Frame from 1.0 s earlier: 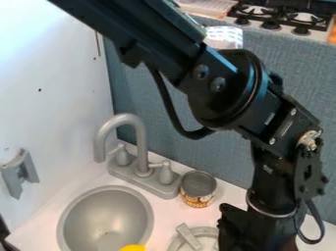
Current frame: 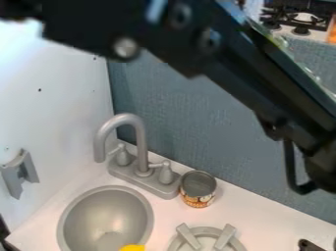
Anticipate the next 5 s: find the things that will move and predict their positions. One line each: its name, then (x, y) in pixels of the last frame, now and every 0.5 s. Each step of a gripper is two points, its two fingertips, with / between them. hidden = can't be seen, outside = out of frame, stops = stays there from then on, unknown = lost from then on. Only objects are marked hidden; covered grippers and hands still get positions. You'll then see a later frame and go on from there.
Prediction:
white salt shaker with silver cap: hidden hidden hidden hidden hidden hidden (247, 235) (219, 240) (211, 236) (208, 239) (206, 245)
black robot gripper: outside outside outside outside outside outside (233, 231)/(258, 245) (206, 236)/(230, 249) (200, 230)/(222, 243) (196, 234)/(218, 246) (194, 244)/(216, 249)

